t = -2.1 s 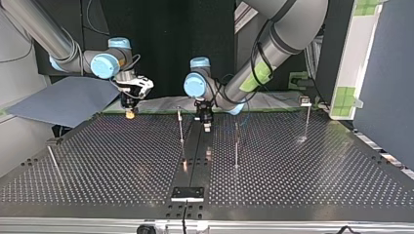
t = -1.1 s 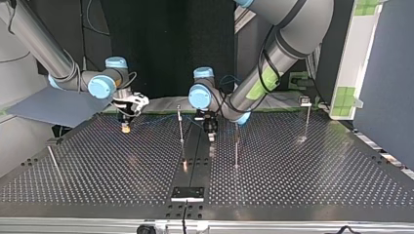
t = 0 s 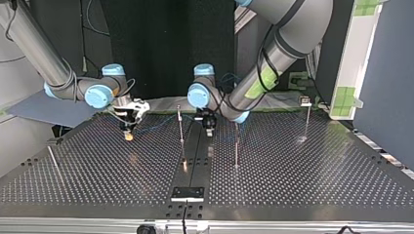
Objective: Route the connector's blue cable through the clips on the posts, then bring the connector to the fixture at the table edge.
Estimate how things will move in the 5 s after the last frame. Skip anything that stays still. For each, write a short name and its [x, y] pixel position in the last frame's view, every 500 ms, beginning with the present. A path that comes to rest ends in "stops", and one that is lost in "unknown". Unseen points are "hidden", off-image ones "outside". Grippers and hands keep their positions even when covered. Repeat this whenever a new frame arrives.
dark grey connector: [131, 136] [134, 133] [137, 130] [138, 130] stops
robot's left gripper: [211, 133] [202, 123] [195, 123] [191, 115] [205, 105] [202, 99] [192, 99] [186, 98] [187, 98] [185, 91] [180, 75]
robot's right gripper: [132, 134] [135, 130] [138, 129] [138, 128] stops

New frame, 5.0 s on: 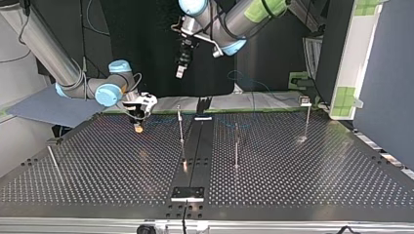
blue cable: [226, 118] [226, 118] [226, 118] [226, 118] [226, 118] [223, 118] [215, 119] [207, 118] [196, 116] [187, 114] [184, 112]
dark grey connector: [140, 129] [140, 129] [141, 129] [141, 129] [142, 129] [133, 129] [118, 130] [99, 129] [71, 133] [49, 134] [41, 133]
robot's left gripper: [180, 75] [186, 63] [195, 58] [205, 52] [215, 45] [229, 34] [234, 30] stops
robot's right gripper: [141, 126] [141, 126] [141, 126] [142, 126] [143, 126] [135, 129] [122, 127] [103, 125] [73, 130] [53, 132] [46, 132]

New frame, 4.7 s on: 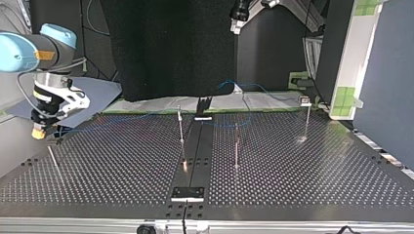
dark grey connector: [41, 133] [41, 133] [36, 130] [38, 131] [50, 133] [53, 135] stops
robot's right gripper: [46, 131] [46, 133] [39, 128] [37, 130] [54, 131] [56, 133] [53, 134] [54, 134] [54, 137] stops

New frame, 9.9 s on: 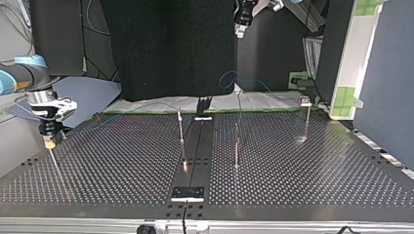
robot's right gripper: [55, 141] [56, 141] [56, 140] [56, 140] [54, 141] [52, 141] [49, 140] [48, 140] [48, 140] [44, 139] [40, 138]

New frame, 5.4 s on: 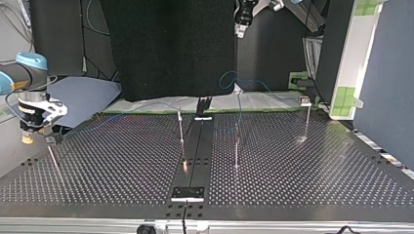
robot's left gripper: [240, 35] [240, 35] [241, 35] [242, 35] [245, 37] [249, 45] [248, 52] [252, 55] [250, 63] [247, 65] [247, 65]
robot's right gripper: [34, 136] [29, 133] [23, 128] [40, 124] [60, 108] [88, 98] [122, 86] [144, 78] [160, 68] [169, 62] [169, 62]

